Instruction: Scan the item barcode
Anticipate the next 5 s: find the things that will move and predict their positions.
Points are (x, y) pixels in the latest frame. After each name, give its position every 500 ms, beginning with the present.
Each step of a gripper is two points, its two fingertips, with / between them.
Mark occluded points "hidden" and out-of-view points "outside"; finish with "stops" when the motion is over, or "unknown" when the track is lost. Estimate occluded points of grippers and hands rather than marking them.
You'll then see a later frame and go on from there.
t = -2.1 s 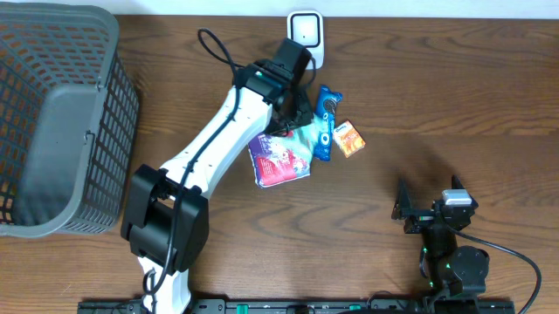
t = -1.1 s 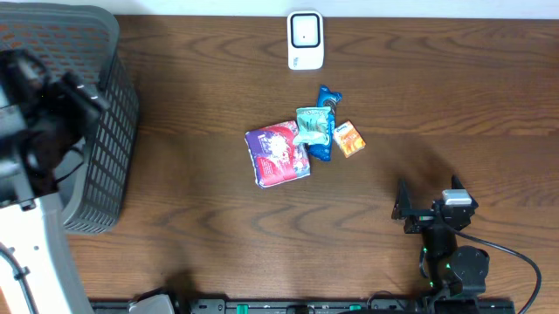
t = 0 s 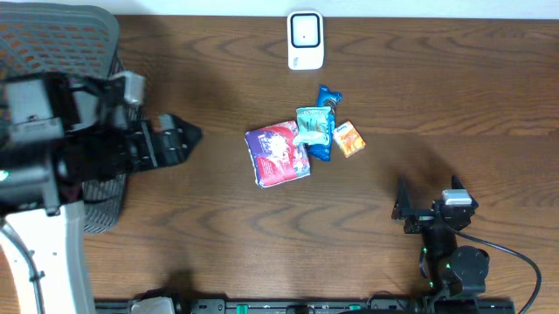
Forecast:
left gripper: (201, 132)/(199, 138) (218, 132)/(218, 136) stops
right gripper: (402, 180)/(454, 175) (401, 179)/(454, 174) (399, 178)/(453, 166) (394, 161)/(449, 142) (382, 137)/(433, 117) (377, 127)/(427, 108) (376, 122)/(422, 105) (358, 127)/(385, 112) (341, 132)/(348, 120) (342, 135)/(349, 120) (343, 138)/(350, 120)

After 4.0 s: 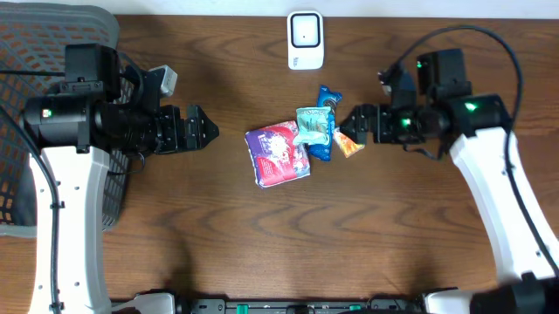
small orange packet: (348, 139) (348, 139) (348, 139) (347, 140) (346, 132) (348, 114) hidden hidden hidden (528, 92) hidden
right gripper: (341, 132)/(348, 120) (342, 135)/(349, 120) (343, 138)/(350, 120) (344, 142)/(351, 125) (346, 135)/(351, 123) (337, 98)/(340, 92) (309, 49)/(311, 41) (376, 57)/(376, 47) (467, 79)/(464, 66) (514, 97)/(518, 84) (466, 102)/(470, 86)

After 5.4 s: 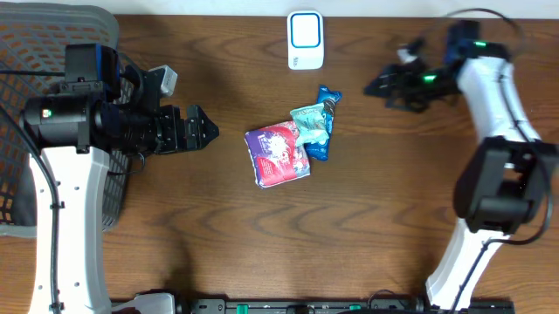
blue Oreo pack: (323, 123) (323, 123) (328, 127) (331, 128) (335, 130) (351, 136) (374, 142) (383, 138) (375, 147) (376, 147) (381, 147)
right gripper: (386, 105)/(365, 91) (328, 110)/(330, 96) (332, 119)/(334, 103) (338, 112)/(340, 99) (335, 125)/(340, 118) (345, 136)/(354, 132) (362, 141)/(376, 138) (356, 152)/(370, 145) (321, 158)/(334, 154) (335, 156)/(356, 151) (354, 157)/(374, 150)

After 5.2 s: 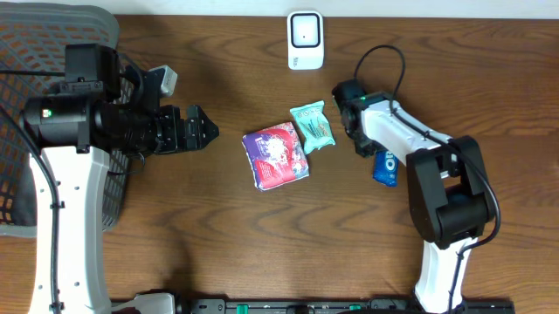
blue Oreo pack: (384, 147) (388, 147) (382, 151) (376, 156) (371, 160) (369, 160) (371, 158) (380, 153) (385, 148) (379, 149) (376, 149)
right gripper: (363, 155)/(383, 148) (369, 148)/(393, 145) (383, 147)/(394, 140) (397, 145)/(394, 135) (404, 146)/(391, 134) (383, 155)/(373, 144) (371, 157)/(365, 144) (371, 151)/(372, 134) (353, 157)/(374, 153) (379, 146)/(374, 141) (394, 139)/(374, 132)

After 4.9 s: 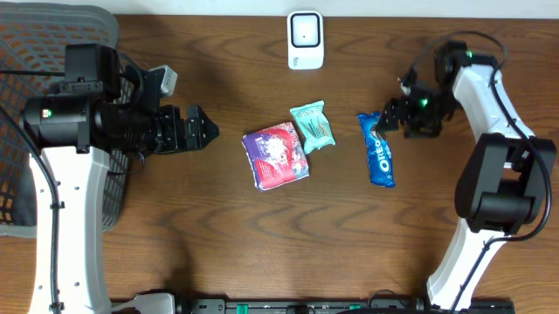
teal wipes packet: (313, 126) (313, 126) (313, 126) (313, 126) (313, 126) (313, 126) (313, 126) (313, 126) (313, 126) (310, 118) (305, 96)
blue Oreo pack: (376, 149) (369, 128) (352, 84) (318, 51) (315, 51) (423, 85) (502, 120) (523, 140) stops
right gripper: (404, 135)/(376, 129) (369, 125)/(362, 116) (350, 79)/(347, 72) (316, 47)/(313, 41) (315, 46)/(313, 38) (424, 75)/(422, 68) (486, 102)/(476, 91) (458, 115)/(438, 101) (342, 117)/(326, 109) (317, 118)/(309, 111) (309, 99)/(307, 94)

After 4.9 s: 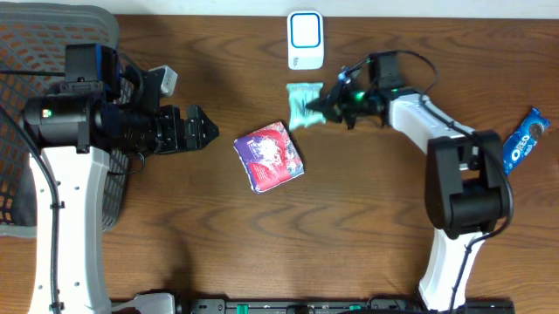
teal wipes packet: (306, 106) (304, 65) (311, 62) (342, 61) (347, 61) (323, 53) (311, 27) (342, 21) (393, 36) (455, 76) (502, 121)
right gripper: (310, 109)/(307, 105) (307, 67)/(306, 63) (313, 64)/(313, 61) (346, 62)/(345, 59) (351, 62)/(350, 59) (327, 58)/(326, 54) (316, 31)/(314, 26) (349, 25)/(348, 20) (402, 42)/(401, 36) (469, 74)/(461, 63) (522, 106)/(503, 87)

